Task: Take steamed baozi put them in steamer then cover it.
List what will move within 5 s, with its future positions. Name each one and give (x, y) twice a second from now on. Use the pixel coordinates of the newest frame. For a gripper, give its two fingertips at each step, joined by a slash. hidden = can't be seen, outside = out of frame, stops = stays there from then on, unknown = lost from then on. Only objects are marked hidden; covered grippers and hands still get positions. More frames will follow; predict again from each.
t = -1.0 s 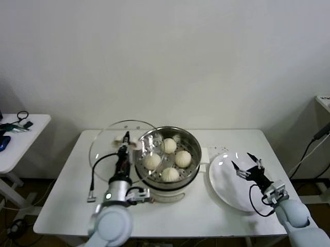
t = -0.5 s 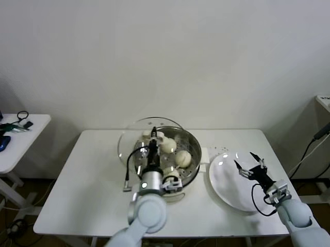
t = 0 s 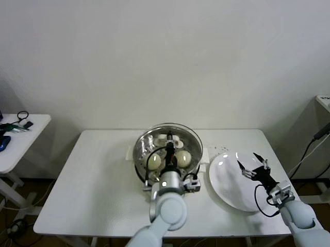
robot's left gripper: (170, 130)/(170, 132) (170, 132)/(170, 134) (169, 133)/(169, 134) (170, 133)/(170, 135) (169, 135)/(169, 136) (167, 133)/(168, 137) (166, 131)/(168, 144) (156, 132)/(161, 148) (114, 136)/(130, 149) (87, 157)/(111, 161) (71, 169)/(96, 168)

